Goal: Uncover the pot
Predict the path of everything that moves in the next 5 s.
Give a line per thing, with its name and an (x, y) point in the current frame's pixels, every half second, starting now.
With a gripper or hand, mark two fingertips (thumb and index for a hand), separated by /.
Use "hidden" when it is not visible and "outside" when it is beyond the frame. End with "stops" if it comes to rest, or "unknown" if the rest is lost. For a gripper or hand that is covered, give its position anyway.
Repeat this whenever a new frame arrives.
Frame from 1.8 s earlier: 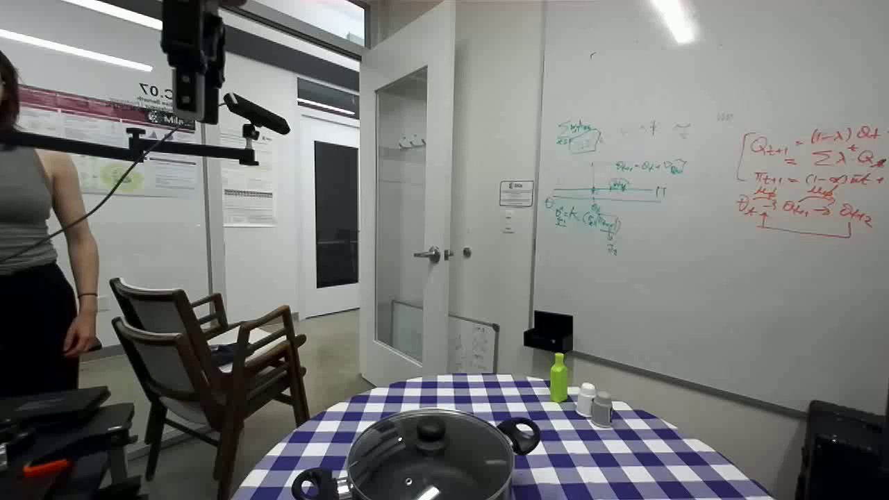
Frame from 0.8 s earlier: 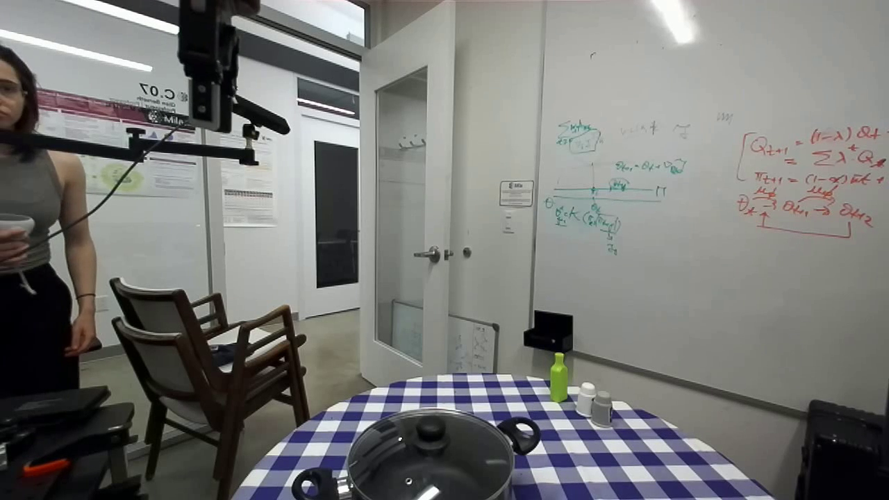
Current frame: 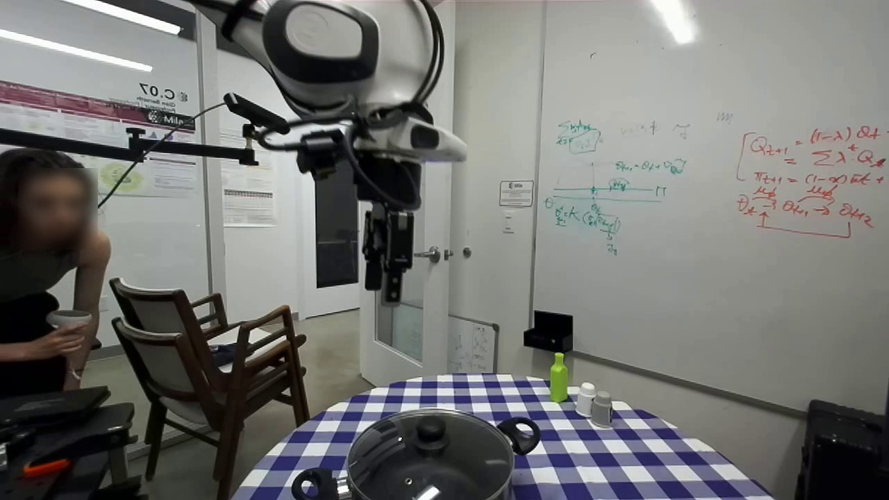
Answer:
glass pot lid with black knob: (431, 456) (431, 456) (431, 456) (431, 456) (431, 456) (428, 440) (423, 419) (418, 395) (400, 336) (390, 339) (388, 397)
hand on the left: (74, 328)/(85, 339) (70, 342)/(80, 353) (54, 358)/(65, 368) (48, 368)/(59, 378) (44, 373)/(55, 381) (41, 347)/(52, 357) (39, 311)/(50, 322) (36, 277)/(47, 289) (29, 270)/(39, 284) (15, 291)/(21, 306) outside
hand on the right: (65, 389)/(71, 396) (67, 390)/(72, 398) outside outside outside outside outside (68, 361)/(83, 371) (71, 357)/(85, 366) (65, 349)/(77, 358) (33, 344)/(47, 354)
gripper: (389, 303)/(373, 290) (423, 362)/(403, 345) (433, 401)/(413, 379) (428, 427)/(412, 401) (432, 440)/(416, 411) (429, 451)/(418, 428) (425, 446)/(418, 429) (413, 378)/(409, 365) (393, 310)/(393, 302) (375, 303)/(381, 295) (370, 362)/(384, 347)

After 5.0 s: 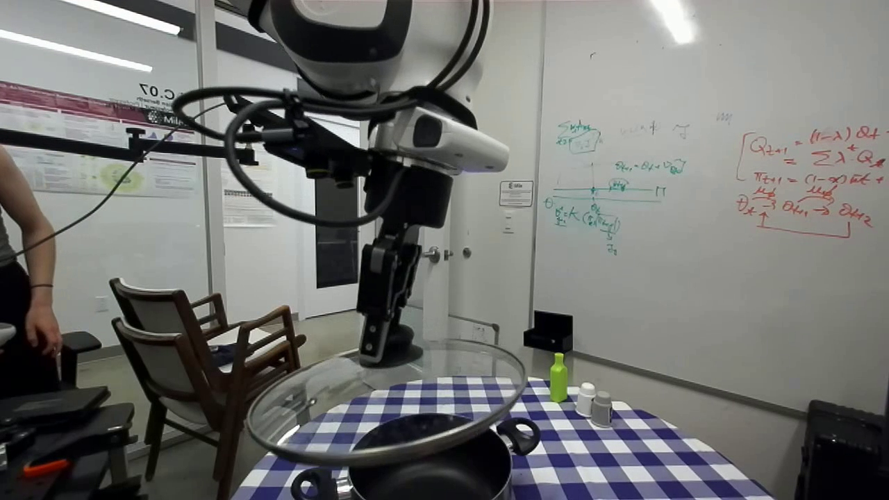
glass pot lid with black knob: (388, 397) (398, 490) hidden hidden hidden hidden hidden hidden hidden hidden hidden
hand on the right: (33, 344)/(47, 354) (7, 354)/(21, 363) (1, 361)/(8, 371) (0, 372)/(4, 380) outside outside outside (0, 372)/(3, 382) (0, 369)/(3, 379) (0, 366)/(5, 376) (1, 365)/(10, 375)
gripper: (370, 362)/(384, 347) (374, 493)/(388, 463) outside outside outside outside outside outside outside outside (318, 455)/(310, 397)

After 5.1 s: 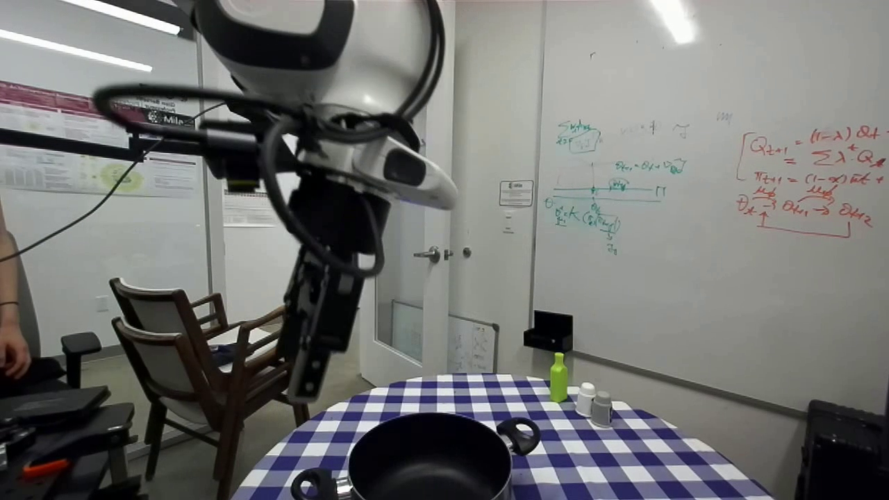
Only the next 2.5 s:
gripper: (301, 407)/(287, 365) (273, 272)/(242, 266) (267, 277)/(236, 270) stops

